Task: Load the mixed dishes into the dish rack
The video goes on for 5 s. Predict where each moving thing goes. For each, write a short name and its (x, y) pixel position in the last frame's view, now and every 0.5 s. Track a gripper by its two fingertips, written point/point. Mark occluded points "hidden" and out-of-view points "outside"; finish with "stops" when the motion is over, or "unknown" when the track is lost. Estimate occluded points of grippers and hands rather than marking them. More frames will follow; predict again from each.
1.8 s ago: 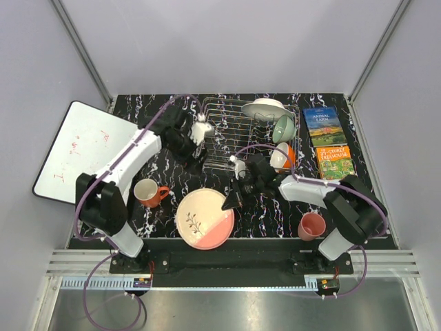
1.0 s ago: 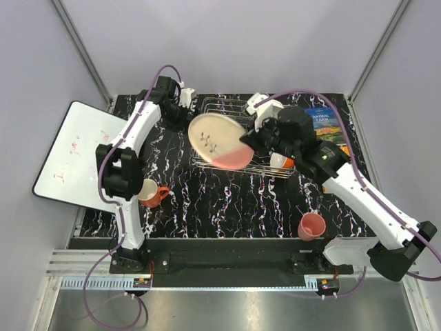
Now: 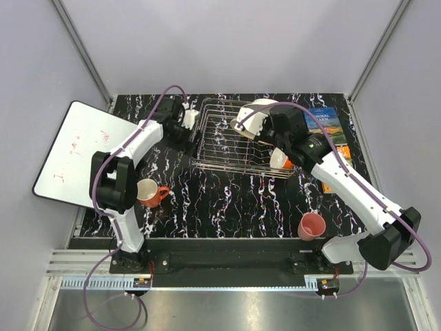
cream and pink plate: (258, 131) (254, 130) (251, 134) (250, 137) (250, 138) (249, 140) (248, 141) (247, 143) (246, 150) stops
wire dish rack: (245, 138) (244, 140) (242, 142) (241, 142) (241, 143) (241, 143) (240, 144) (240, 146) (239, 152) stops
white deep plate: (265, 110) (263, 110) (260, 113) (259, 113) (259, 113) (258, 114) (258, 114) (257, 116) (253, 121) stops
orange and white bowl: (283, 158) (281, 160) (280, 162) (279, 162) (279, 162) (278, 163) (278, 163) (279, 164) stops
robot's left gripper: (177, 149)/(195, 157) (175, 151)/(193, 160) (173, 153)/(191, 163) (172, 154)/(190, 164) (172, 155)/(190, 165) (172, 154)/(189, 165) (171, 154)/(189, 165) (174, 158)/(191, 170) (176, 171)/(192, 185) (156, 143)/(177, 156) (132, 168)/(153, 182)
robot's right gripper: (270, 124)/(270, 124) (266, 124)/(266, 123) (263, 127)/(263, 126) (261, 130)/(261, 130) (261, 133)/(261, 133) (257, 135)/(257, 133) (259, 145)/(269, 123) (267, 133)/(287, 113) (271, 132)/(295, 116) (271, 131)/(296, 119) (272, 130)/(299, 118)

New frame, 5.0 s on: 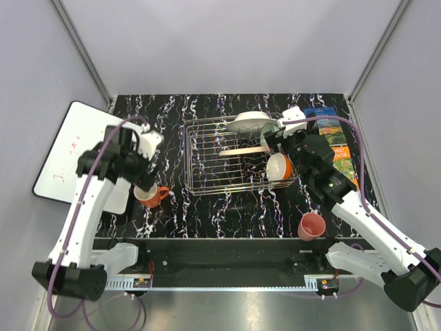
orange mug: (150, 193) (150, 193) (150, 193) (150, 188) (155, 164) (158, 162) (167, 157) (180, 155) (185, 155) (187, 154) (189, 152)
robot's left gripper: (132, 168)/(153, 183) (134, 183)/(153, 198) (143, 191)/(156, 202) (153, 202)/(154, 203) (157, 164)/(158, 166) (163, 168)/(164, 170) (171, 165)/(172, 167) (185, 164)/(185, 166) (189, 163)/(189, 166) (191, 163)/(191, 165) (189, 159)/(190, 168)
robot's right gripper: (272, 130)/(299, 118) (272, 132)/(299, 120) (271, 132)/(298, 120) (270, 132)/(296, 121) (252, 132)/(276, 123) (211, 137)/(222, 137) (202, 136)/(204, 142) (198, 133)/(196, 142) (193, 140)/(188, 149) (188, 147)/(182, 155) (187, 150)/(182, 157)

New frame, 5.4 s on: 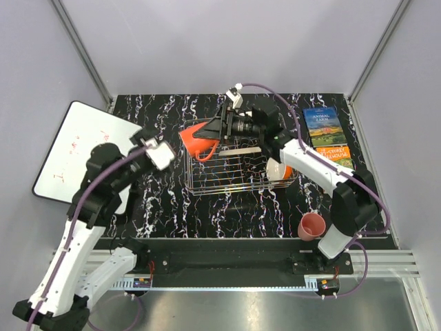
orange mug: (199, 140) (204, 125) (197, 142) (202, 146) (204, 145) (201, 142) stops
robot's left gripper: (159, 132)/(174, 153) (145, 145)/(163, 150) (136, 149)/(158, 150) (133, 151)/(154, 150) (134, 153)/(155, 152) (135, 155)/(156, 155) (135, 157)/(156, 156) (133, 155)/(155, 156) stops
robot's right gripper: (195, 136)/(202, 139) (198, 121)/(214, 118) (190, 142)/(207, 135) (197, 145)/(213, 135) (198, 148)/(212, 137) (194, 145)/(208, 134) (195, 147)/(212, 134) (224, 130)/(249, 120) (281, 190)/(301, 193) (291, 209)/(310, 218) (288, 219)/(297, 223)

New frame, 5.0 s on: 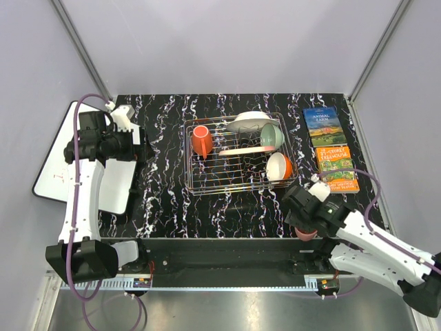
pink cup: (307, 226) (295, 220) (234, 181) (192, 167) (180, 154) (175, 143) (175, 141) (175, 141) (184, 155) (193, 164) (201, 167)
robot's left gripper: (132, 152)/(154, 154) (133, 154)/(155, 155) (147, 148)/(165, 148) (171, 143)/(173, 140) (173, 146)/(173, 143) (173, 146)/(173, 144) (173, 147)/(173, 145) (173, 147)/(174, 146) (174, 150)/(180, 152) (182, 166)/(194, 173) (193, 164)/(205, 173)
robot's right gripper: (288, 219)/(297, 223) (286, 215)/(286, 215) (240, 180)/(240, 180) (201, 162)/(201, 162) (192, 149)/(192, 149) (186, 139)/(186, 139) (187, 136)/(187, 136) (187, 138)/(187, 138) (210, 153)/(214, 156) (256, 154)/(269, 149) (262, 164)/(278, 161)

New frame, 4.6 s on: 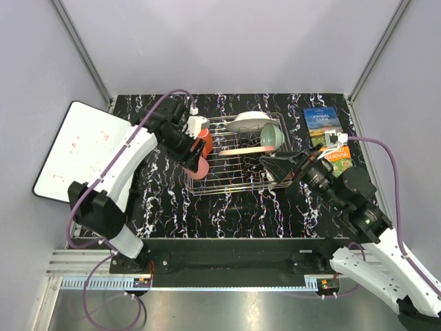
robot's left gripper: (184, 162)/(197, 170) (193, 163)/(205, 173) (193, 166)/(204, 176) (194, 165)/(206, 176) (188, 162)/(204, 177) (183, 152)/(201, 168) (179, 140)/(199, 155) (179, 142)/(198, 157) (179, 143)/(197, 159) (181, 127)/(201, 142) (180, 132)/(199, 146)
robot's right gripper: (261, 157)/(275, 152) (263, 165)/(279, 163) (267, 169)/(282, 167) (267, 171)/(283, 169) (267, 171)/(283, 170) (266, 172)/(283, 170) (265, 174)/(282, 173) (265, 176)/(281, 175) stops

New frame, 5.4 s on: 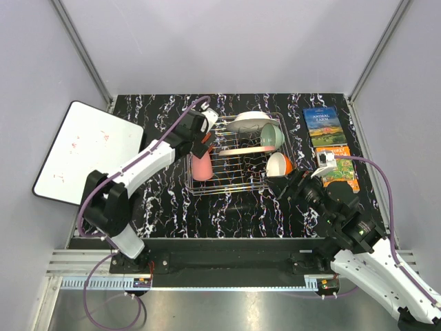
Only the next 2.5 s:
robot's left gripper: (180, 134)/(199, 148) (177, 142)/(197, 156) (177, 145)/(197, 159) (176, 147)/(195, 161) (172, 137)/(194, 152) (136, 155)/(161, 167)

